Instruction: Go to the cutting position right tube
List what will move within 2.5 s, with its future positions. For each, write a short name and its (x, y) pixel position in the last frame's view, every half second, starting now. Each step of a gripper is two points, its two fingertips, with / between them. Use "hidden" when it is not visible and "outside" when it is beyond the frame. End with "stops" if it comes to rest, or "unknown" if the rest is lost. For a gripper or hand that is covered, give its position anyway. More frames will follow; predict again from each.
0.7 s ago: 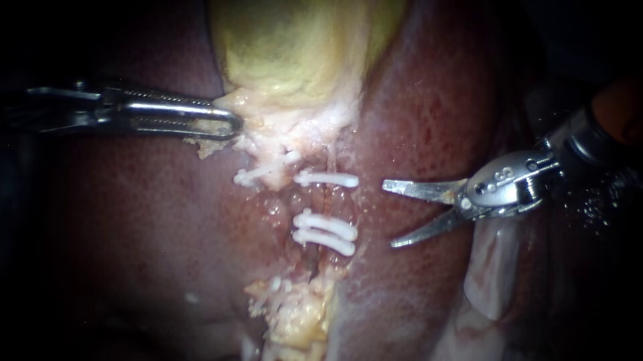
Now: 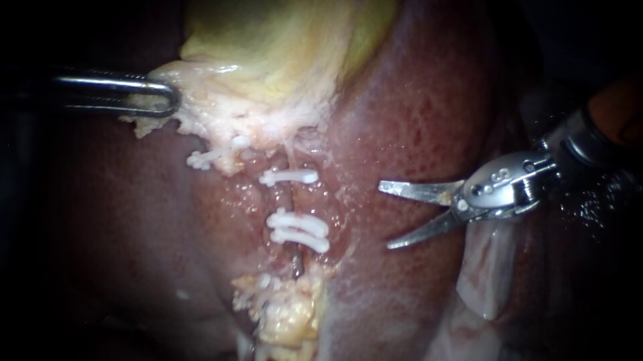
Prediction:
right gripper: (379, 186)/(387, 247) (318, 175)/(314, 230) (296, 179)/(281, 221) (284, 186)/(270, 225) (272, 193)/(259, 229) (252, 197)/(252, 240)

